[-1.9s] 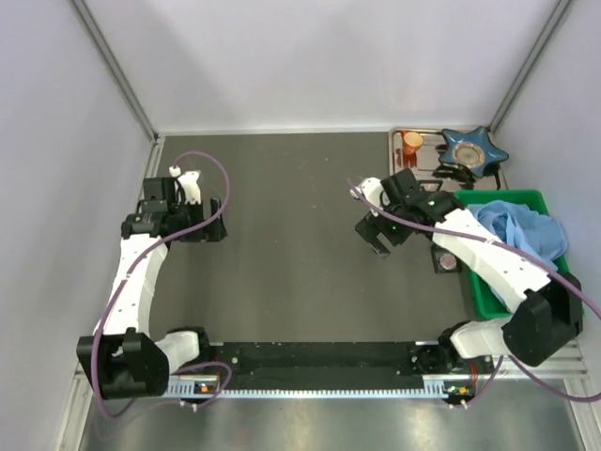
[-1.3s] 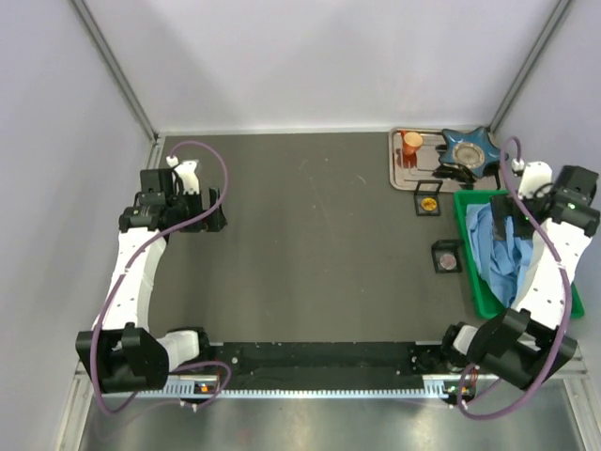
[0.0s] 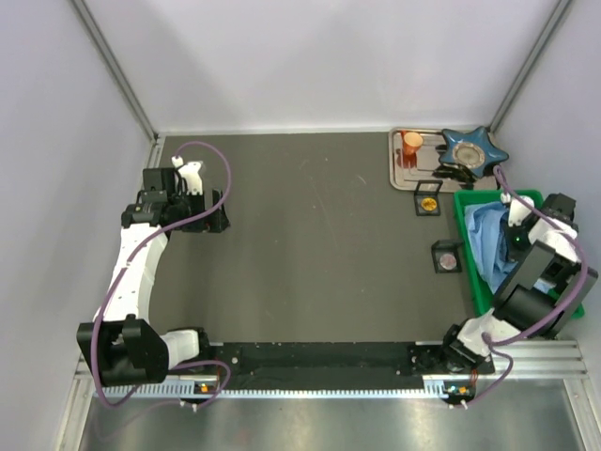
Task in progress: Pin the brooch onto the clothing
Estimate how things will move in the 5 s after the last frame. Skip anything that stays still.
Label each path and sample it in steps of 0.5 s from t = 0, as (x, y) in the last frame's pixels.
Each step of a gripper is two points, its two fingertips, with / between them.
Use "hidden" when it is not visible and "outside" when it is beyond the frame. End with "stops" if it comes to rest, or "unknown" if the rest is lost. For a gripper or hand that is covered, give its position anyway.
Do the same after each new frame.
light blue shirt: (505, 247) (549, 140) (367, 188) (311, 266) (306, 285) (300, 282) (297, 273) (317, 240) (316, 277) stops
robot's left gripper: (200, 223)/(229, 224) (202, 213)/(230, 214) (187, 205)/(214, 198) (178, 212)/(201, 210) (276, 227)/(283, 250) (274, 262)/(275, 266) (232, 239)/(232, 239) (289, 301)/(289, 302) (295, 231)/(299, 263) (267, 214)/(282, 235) (287, 218)/(300, 238)
robot's right gripper: (511, 260)/(511, 260) (574, 135)/(574, 135) (369, 153)/(369, 153) (327, 248)/(326, 215) (383, 259)/(397, 237) (364, 272)/(376, 253) (348, 236)/(348, 236) (344, 157)/(344, 157) (337, 161)/(337, 161) (327, 166)/(327, 166) (327, 162)/(327, 162)

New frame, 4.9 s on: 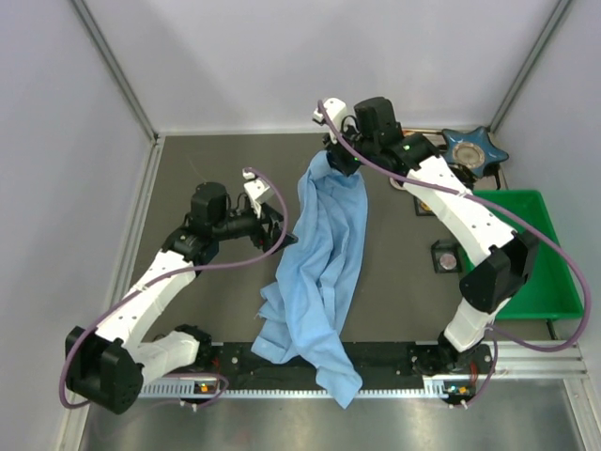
light blue shirt: (316, 277) (316, 275) (304, 273) (297, 272) (296, 272) (288, 255) (277, 227) (262, 177) (256, 188) (254, 219) (263, 227)
robot's left gripper: (285, 219)/(298, 238) (288, 214)/(295, 221) (248, 206)/(248, 206) (228, 213)/(228, 213) (229, 214)/(229, 214) (227, 213)/(227, 213) (167, 168)/(167, 168) (122, 113)/(122, 113) (43, 123)/(43, 123) (37, 130)/(37, 130) (48, 161)/(48, 161)
robot's right gripper: (327, 163)/(327, 163) (322, 163)/(322, 163) (306, 181)/(306, 181) (309, 235)/(320, 211) (338, 218)/(348, 204) (340, 206)/(340, 206) (360, 150)/(360, 150) (374, 100)/(374, 100) (384, 91)/(384, 91) (398, 94)/(398, 94) (426, 131)/(426, 131)

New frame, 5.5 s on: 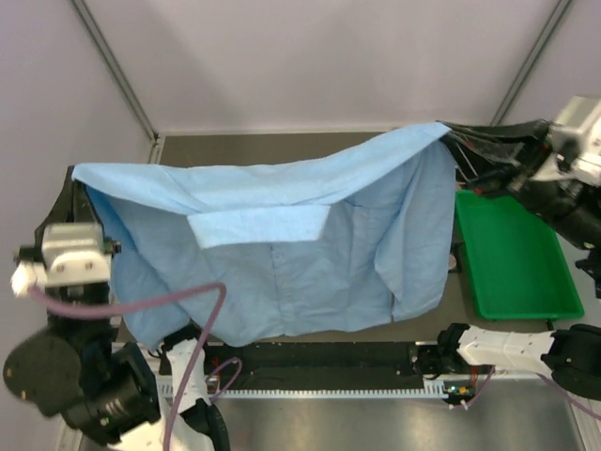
light blue shirt: (272, 233) (277, 265) (280, 273) (281, 272) (281, 272) (281, 272) (281, 271) (281, 270) (281, 264) stops
robot's left gripper: (72, 159)/(72, 159) (162, 169)/(162, 169) (201, 209)/(201, 209) (193, 182)/(211, 188) (219, 179)/(227, 199) (233, 196)/(234, 212) (243, 204)/(242, 211) (242, 197)/(242, 197) (233, 145)/(233, 146) (217, 151)/(235, 157) (188, 159)/(208, 165)
robot's right gripper: (429, 120)/(429, 120) (350, 140)/(350, 140) (348, 182)/(348, 182) (342, 175)/(361, 160) (334, 195)/(338, 172) (319, 195)/(316, 175) (322, 197)/(318, 181) (319, 177)/(319, 177) (322, 132)/(329, 120) (335, 156)/(352, 135) (336, 173)/(355, 155)

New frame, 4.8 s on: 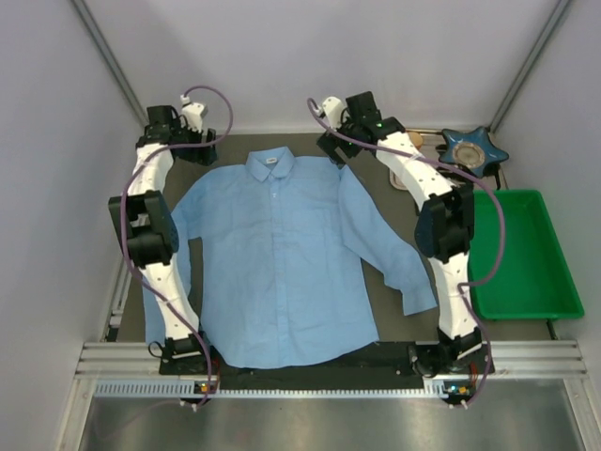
light blue shirt: (281, 259) (281, 259) (281, 259) (281, 259) (281, 252) (281, 246) stops
robot's left gripper: (196, 152)/(217, 158) (193, 173)/(199, 175) (193, 171)/(205, 173) (185, 170)/(202, 174) (195, 186)/(195, 186) (181, 177)/(200, 179) (135, 206)/(164, 210) (155, 279)/(179, 285) (195, 284)/(210, 294) (197, 303)/(209, 306) (206, 284)/(211, 292)
robot's right gripper: (333, 161)/(351, 140) (342, 183)/(357, 169) (358, 176)/(358, 176) (362, 170)/(362, 170) (366, 166)/(366, 166) (365, 169)/(382, 154) (344, 161)/(364, 138) (319, 249)/(326, 228) (328, 252)/(337, 239) (333, 247)/(342, 235) (333, 247)/(342, 235)

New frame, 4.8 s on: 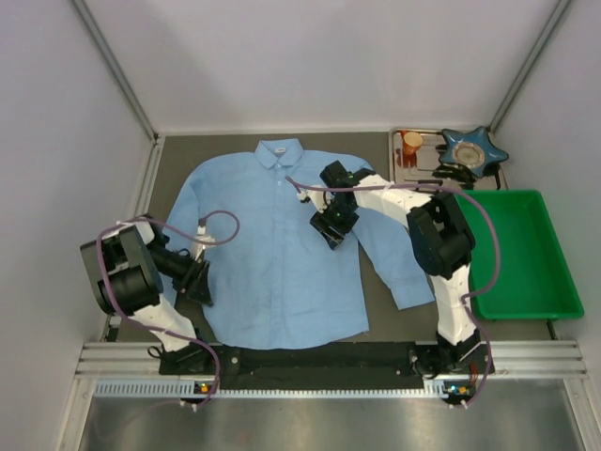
robot's left gripper: (205, 298)/(213, 304) (213, 273)/(217, 285) (177, 268)/(191, 272) (169, 261)/(186, 256) (166, 259)/(182, 253) (162, 257)/(178, 250) (158, 253)/(174, 247) stops
robot's right gripper: (333, 247)/(342, 235) (333, 247)/(342, 235) (300, 253)/(306, 240) (226, 312)/(232, 290) (230, 349)/(233, 318) (219, 338)/(221, 314) (226, 337)/(227, 319) (246, 298)/(246, 298) (281, 288)/(292, 274) (264, 267)/(276, 252) (266, 261)/(274, 249)

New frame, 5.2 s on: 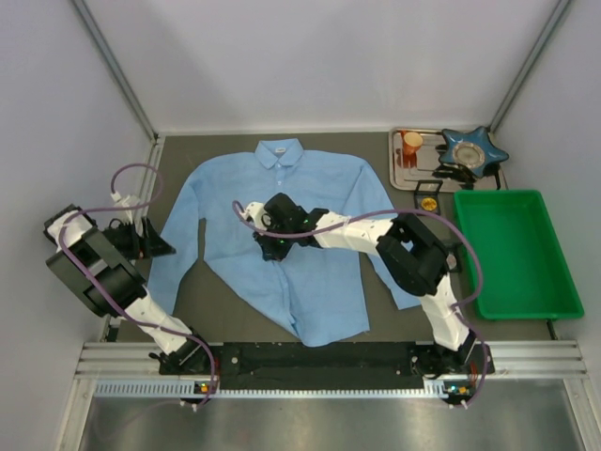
robot's left gripper: (161, 252)/(175, 250) (147, 264)/(168, 264) (141, 293)/(165, 292) (142, 300)/(165, 300) (118, 258)/(118, 258) (101, 260)/(101, 260) (92, 263)/(92, 263) (90, 265)/(102, 266) (147, 218)/(162, 226) (188, 215)/(203, 226) (179, 220)/(198, 228)
robot's right gripper: (265, 257)/(265, 257) (222, 287)/(223, 287) (237, 280)/(243, 272) (268, 255)/(276, 246) (281, 256)/(289, 247) (299, 246)/(308, 236) (304, 247)/(313, 237) (308, 245)/(318, 233) (323, 243)/(334, 230) (380, 259)/(393, 244) (404, 287)/(413, 274)

